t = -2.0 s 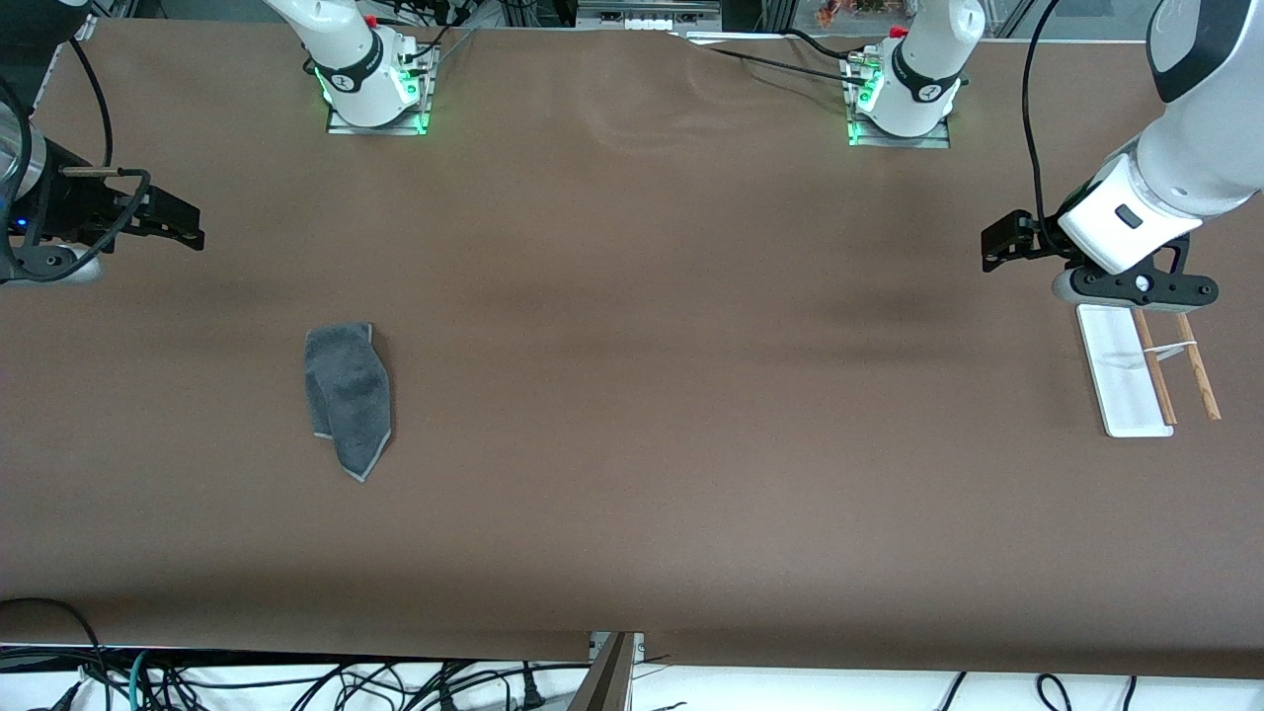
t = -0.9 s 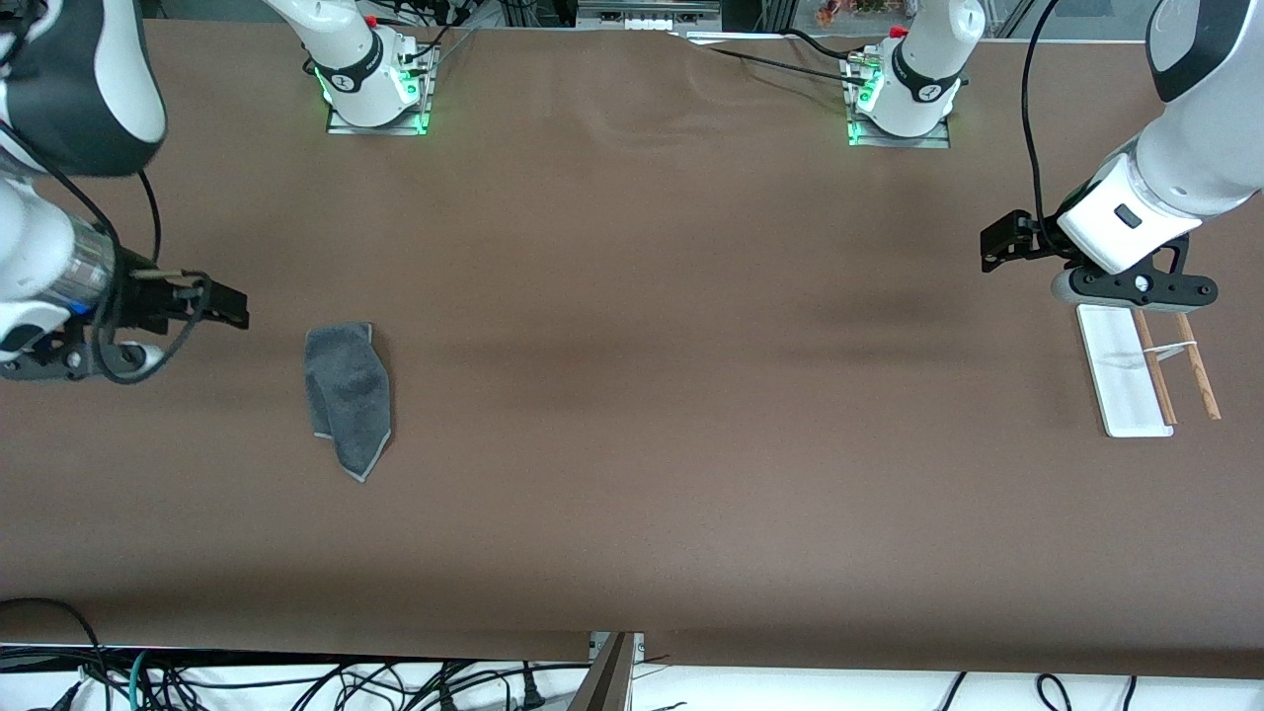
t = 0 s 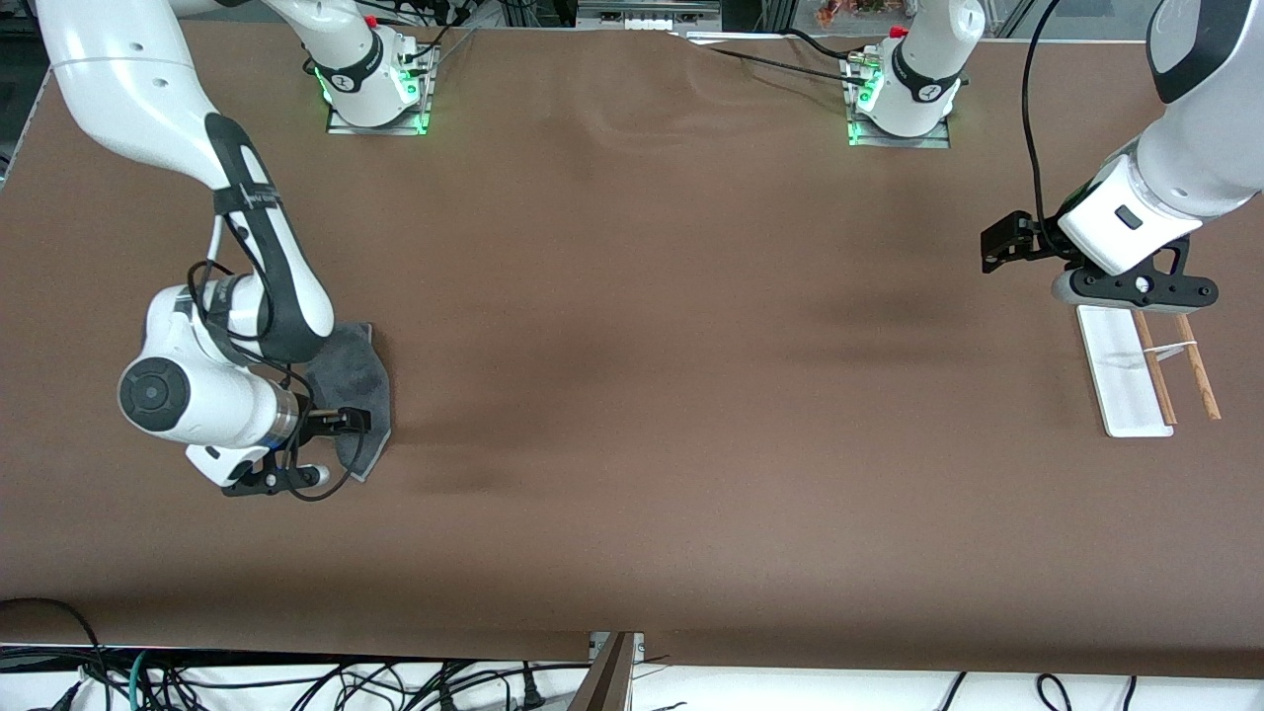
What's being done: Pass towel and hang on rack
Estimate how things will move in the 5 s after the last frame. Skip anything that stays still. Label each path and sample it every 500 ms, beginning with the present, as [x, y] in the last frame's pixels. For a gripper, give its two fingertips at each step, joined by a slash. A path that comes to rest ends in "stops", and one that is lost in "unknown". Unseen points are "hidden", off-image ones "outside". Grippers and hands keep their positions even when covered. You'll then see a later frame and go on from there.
dark grey towel: [350, 397] [350, 397] [350, 397] [350, 397] [352, 393] [378, 398] [473, 427] [554, 380] [606, 369] [637, 350] [661, 336]
robot's left gripper: [987, 264]/[1063, 271] [987, 264]/[1063, 271] [988, 265]/[1063, 271] [989, 265]/[1064, 272] [989, 265]/[1064, 272] [991, 265]/[1066, 272] [990, 265]/[1065, 272] [929, 261]/[997, 274] [845, 265]/[893, 298] [789, 275]/[816, 325] [748, 295]/[759, 354]
robot's right gripper: [305, 434]/[361, 428] [321, 458]/[374, 453] [330, 466]/[380, 460] [344, 466]/[367, 464] [354, 456]/[355, 456] [376, 438]/[378, 438] [449, 406]/[451, 406] [546, 361]/[548, 361] [627, 337]/[628, 336] [683, 306]/[684, 305] [686, 304]/[688, 303]

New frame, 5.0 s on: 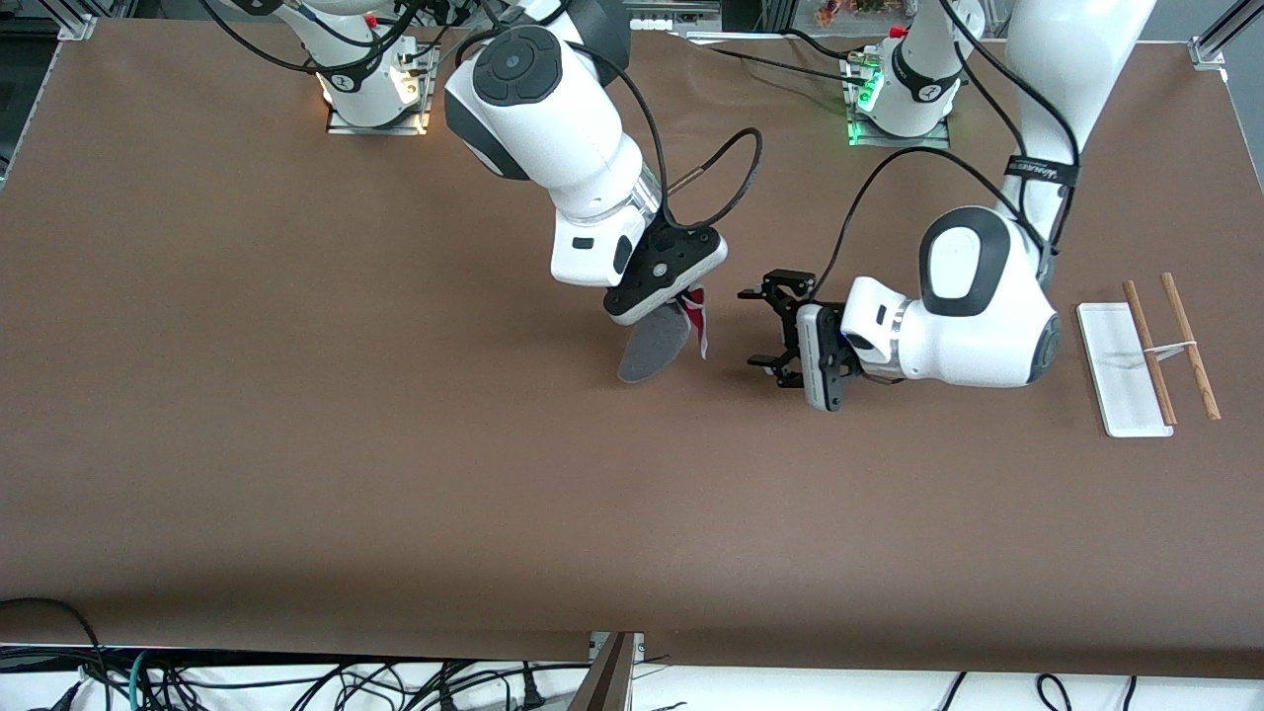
dark grey towel: [662, 336] [664, 339] [659, 339] [654, 342] [655, 343] [674, 345] [760, 358] [904, 376] [1071, 382] [1162, 363] [1175, 350]
robot's left gripper: [743, 296]/[753, 355] [724, 294]/[722, 356] [697, 288]/[690, 349] [675, 300]/[672, 329] [678, 319]/[678, 320] [681, 321]/[681, 322] [736, 319]/[736, 320] [909, 329]/[909, 330] [1095, 339]/[1096, 340] [1204, 312]/[1204, 313] [1216, 313]/[1217, 314]
robot's right gripper: [686, 304]/[688, 303] [686, 304]/[688, 303] [686, 304]/[688, 303] [686, 304]/[687, 304] [685, 306]/[686, 305] [660, 322]/[697, 298] [594, 361]/[659, 327] [462, 388]/[533, 367] [267, 374]/[344, 372] [137, 290]/[220, 300] [72, 252]/[158, 263]

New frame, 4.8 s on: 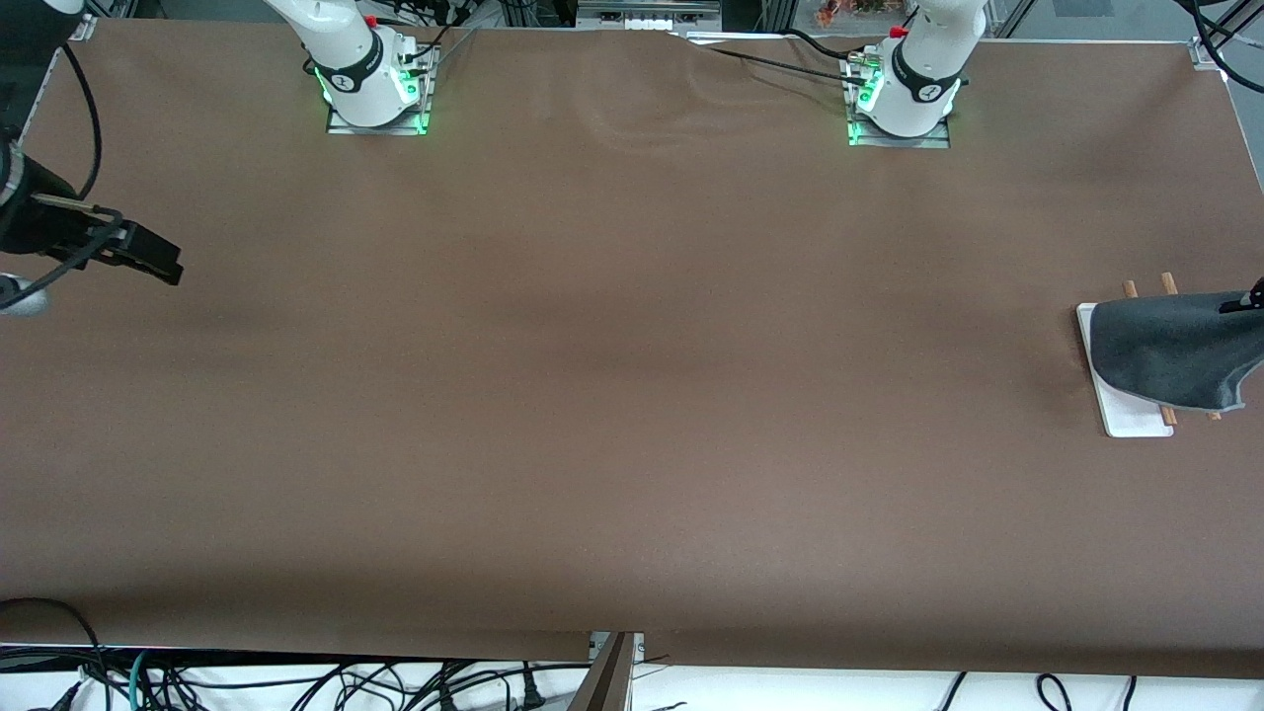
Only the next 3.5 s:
robot's left gripper: [1223, 308]/[1223, 309] [1209, 315]/[1210, 316] [1207, 311]/[1218, 327] [1227, 298]/[1258, 342] outside [1171, 286]/[1242, 325] [1062, 275]/[1140, 290] [1016, 270]/[1093, 277]
robot's right gripper: [90, 263]/[175, 277] [73, 238]/[157, 249] [53, 230]/[135, 236] [83, 214]/[165, 215] [100, 211]/[181, 209] [105, 204]/[186, 202] [100, 220]/[183, 218] [99, 234]/[182, 232]

